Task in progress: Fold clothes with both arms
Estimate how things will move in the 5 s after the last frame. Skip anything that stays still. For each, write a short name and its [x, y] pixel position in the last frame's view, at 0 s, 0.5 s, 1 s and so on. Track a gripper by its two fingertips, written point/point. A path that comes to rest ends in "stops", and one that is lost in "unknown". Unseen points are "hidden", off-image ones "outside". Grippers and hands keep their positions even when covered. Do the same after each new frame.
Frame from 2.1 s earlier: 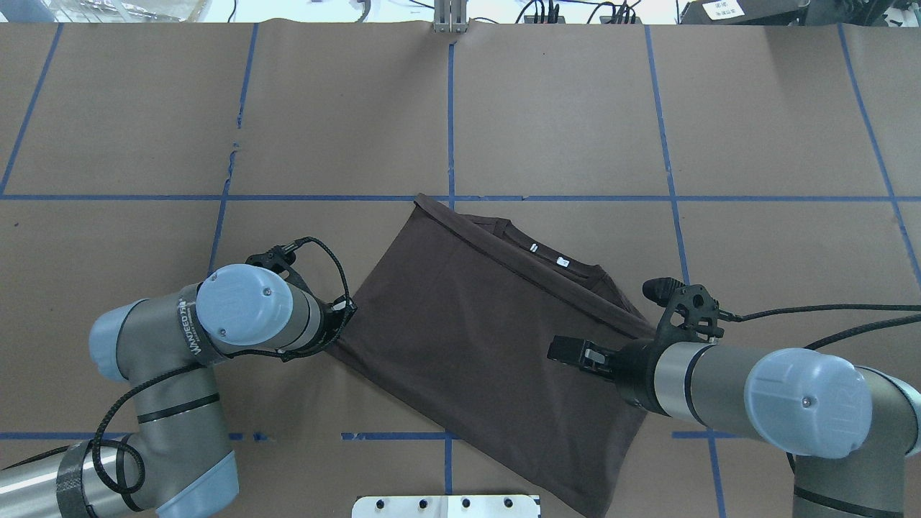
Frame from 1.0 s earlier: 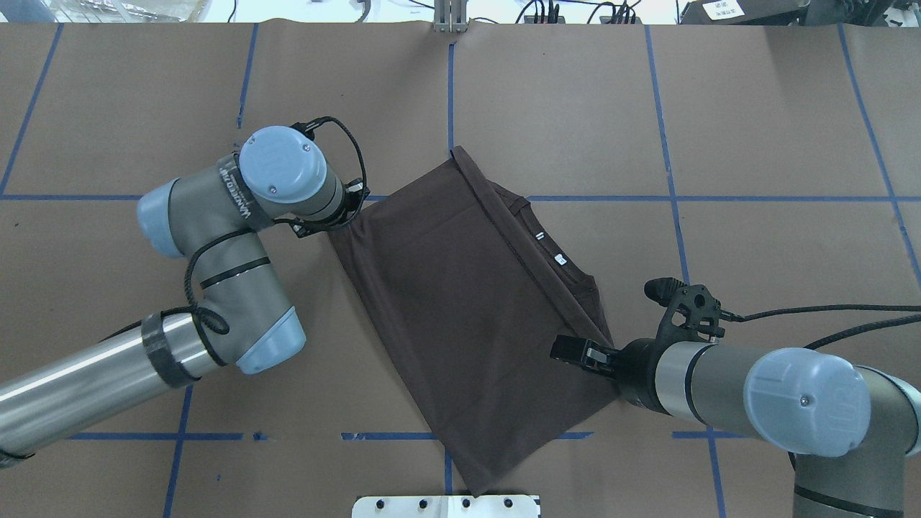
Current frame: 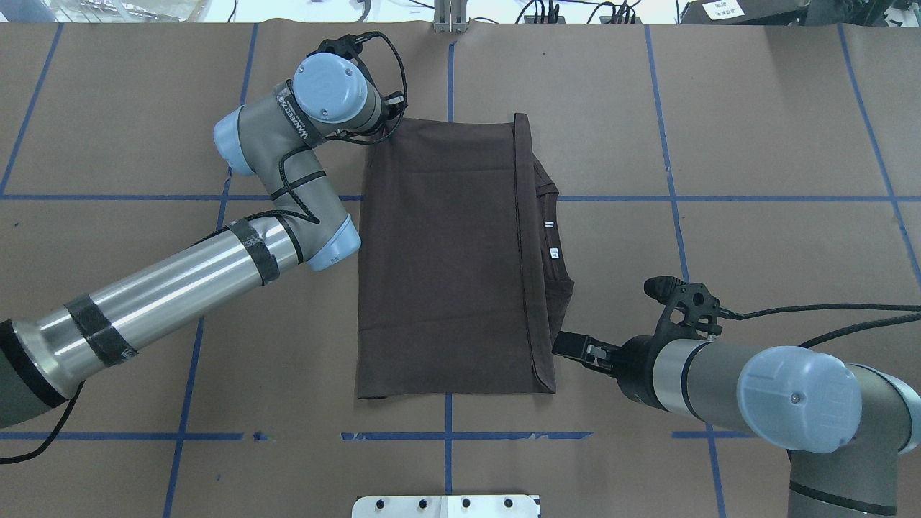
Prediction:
robot's left gripper: [381, 123]/[381, 123] [364, 110]/[391, 103] [345, 114]/[393, 104] [313, 127]/[366, 120] [306, 132]/[359, 126] [305, 133]/[358, 127] [305, 133]/[358, 127] [306, 132]/[359, 126] [307, 131]/[361, 125] [308, 132]/[362, 125] [310, 149]/[363, 139]
robot's right gripper: [557, 347]/[608, 367] [558, 346]/[609, 366] [557, 348]/[612, 366] [519, 352]/[577, 360] [523, 369]/[581, 372] [529, 372]/[585, 373] [528, 378]/[585, 380] [534, 378]/[590, 380] [549, 368]/[605, 371] [579, 357]/[636, 362] [575, 331]/[633, 338]

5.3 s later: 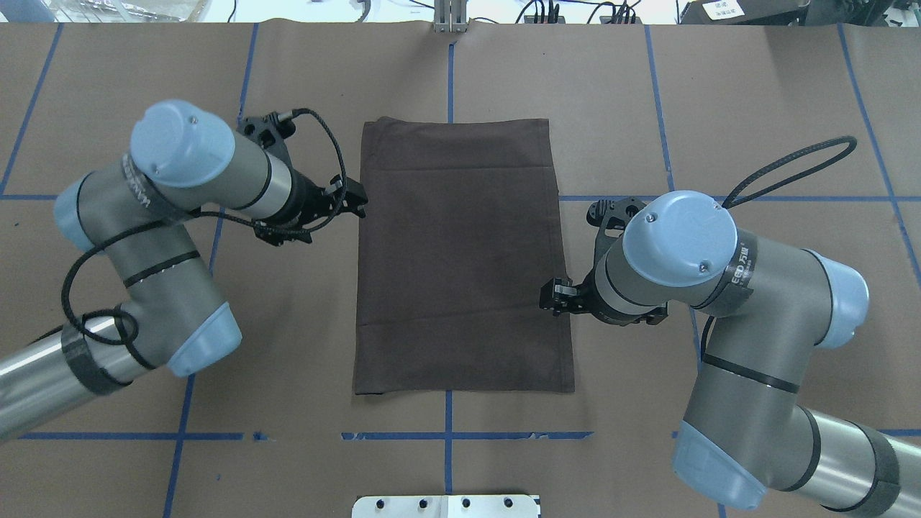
robot's left gripper: [314, 235]/[363, 212] [347, 344]/[391, 310] [350, 380]/[395, 346] [342, 391]/[386, 358] [351, 388]/[380, 366] [356, 389]/[379, 372] [360, 396]/[380, 381] [364, 393]/[376, 384] [375, 388]/[377, 386] stops
robot's right gripper: [558, 311]/[619, 320] [544, 298]/[606, 308] [538, 296]/[600, 306] [537, 296]/[599, 306] [537, 296]/[598, 306] [538, 296]/[599, 306] [539, 296]/[600, 305] [538, 297]/[600, 307] [538, 303]/[599, 314] [517, 354]/[574, 377] [516, 345]/[567, 375]

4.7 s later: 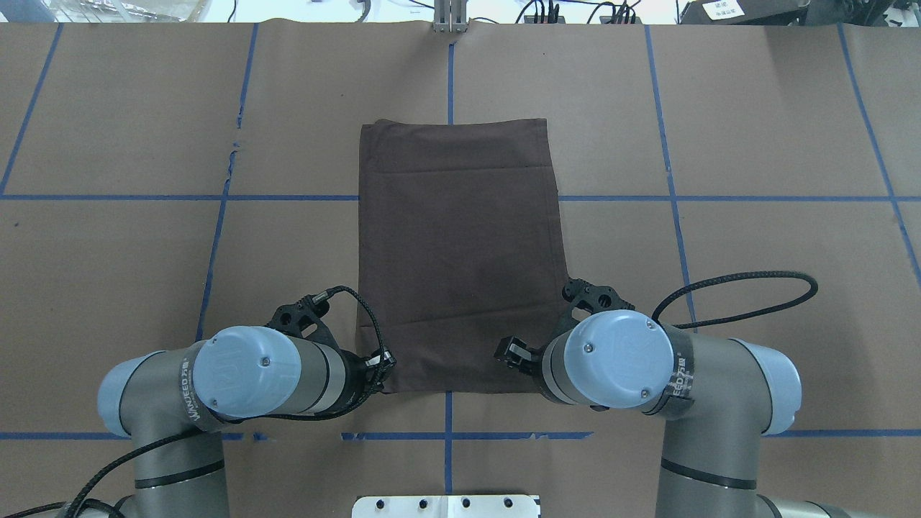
robot's right gripper: [515, 362]/[570, 389] [516, 337]/[565, 367] [517, 343]/[565, 373] [520, 352]/[568, 381] [522, 352]/[570, 380] [518, 351]/[566, 379] [523, 353]/[570, 382] [531, 355]/[578, 384] [532, 358]/[571, 384] [538, 366]/[555, 378] [541, 369]/[544, 372]

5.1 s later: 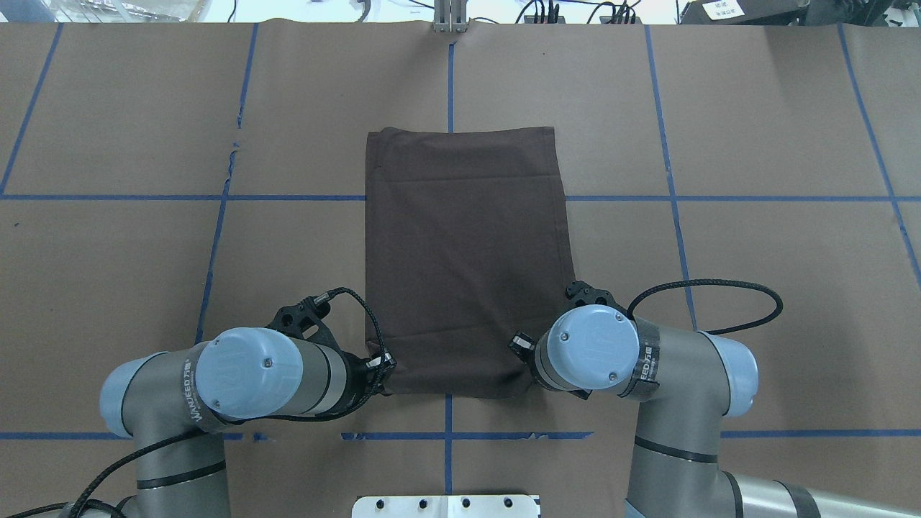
dark brown T-shirt: [468, 265] [463, 276] [452, 327] [450, 315] [448, 302] [449, 291] [448, 271] [443, 259] stops
robot's left gripper: [378, 387]/[380, 385] [381, 393]/[383, 392] [375, 467]/[377, 466] [364, 453]/[366, 451] [355, 352]/[357, 350] [357, 293]/[359, 292] [357, 206]/[359, 204] [313, 164]/[344, 149] [274, 150]/[326, 135] [100, 75]/[158, 83] outside
robot's right gripper: [540, 369]/[543, 371] [534, 370]/[538, 373] [526, 417]/[530, 420] [524, 415]/[528, 418] [524, 322]/[528, 325] [516, 261]/[519, 264] [509, 214]/[516, 221] [519, 150]/[555, 180] [576, 111]/[620, 142] [773, 81]/[830, 89] outside

